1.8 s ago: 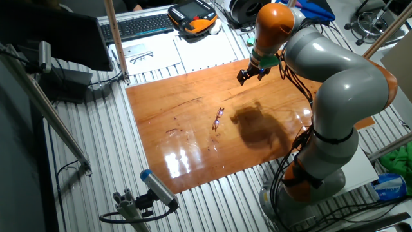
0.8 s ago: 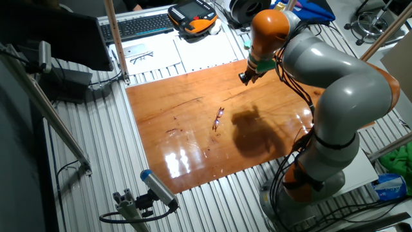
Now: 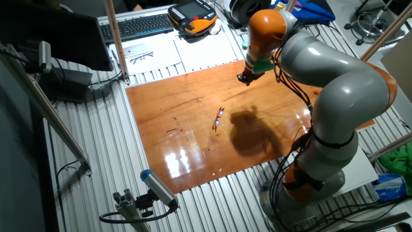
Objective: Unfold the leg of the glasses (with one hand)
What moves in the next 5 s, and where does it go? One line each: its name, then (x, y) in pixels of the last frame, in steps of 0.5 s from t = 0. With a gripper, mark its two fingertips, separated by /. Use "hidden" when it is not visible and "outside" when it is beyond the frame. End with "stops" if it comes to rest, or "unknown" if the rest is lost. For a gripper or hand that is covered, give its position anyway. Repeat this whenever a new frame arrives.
gripper: (247, 84)/(247, 84) (240, 88)/(240, 88) (233, 94)/(233, 94) (226, 99)/(226, 99) (222, 105)/(222, 105) (219, 109)/(219, 109) (217, 112)/(217, 112) (216, 113)/(216, 113) (215, 114)/(217, 114) (214, 114)/(219, 116) (214, 116)/(219, 118)

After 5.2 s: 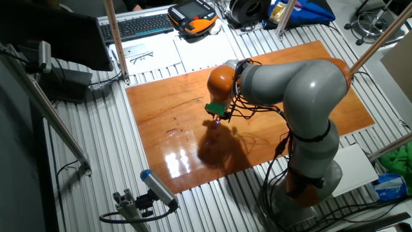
thin-framed red glasses: (218, 119) (218, 119) (218, 119) (218, 119) (218, 119) (217, 118) (215, 115) (215, 111) (215, 109) (215, 106) (215, 104)
gripper: (214, 116)/(219, 118) (214, 117)/(219, 119) (214, 117)/(219, 119) (216, 118)/(218, 118) (216, 118)/(217, 118) (216, 117)/(217, 117) (215, 112)/(215, 112) (215, 108)/(215, 108) (215, 103)/(215, 103) (215, 100)/(216, 100) (216, 98)/(216, 98)

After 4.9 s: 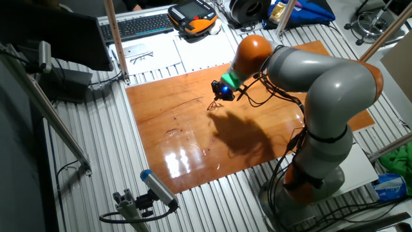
thin-framed red glasses: (215, 104) (216, 102) (218, 99) (219, 97) (218, 97) (218, 97) (218, 97) (220, 97) stops
gripper: (216, 99)/(216, 99) (216, 97)/(217, 97) (219, 93)/(219, 93) stops

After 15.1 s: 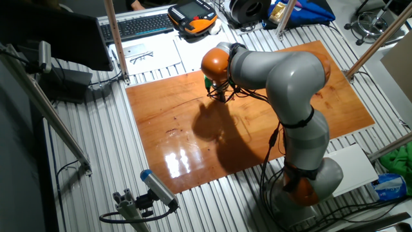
thin-framed red glasses: (222, 97) (223, 96) (223, 96) (225, 93) (225, 91) (225, 88) (225, 87) (225, 87) (225, 89) (225, 90) (225, 92)
gripper: (222, 94)/(222, 96) (222, 95)/(222, 95) (224, 91)/(224, 91) (226, 87)/(226, 87) (228, 83)/(228, 83) stops

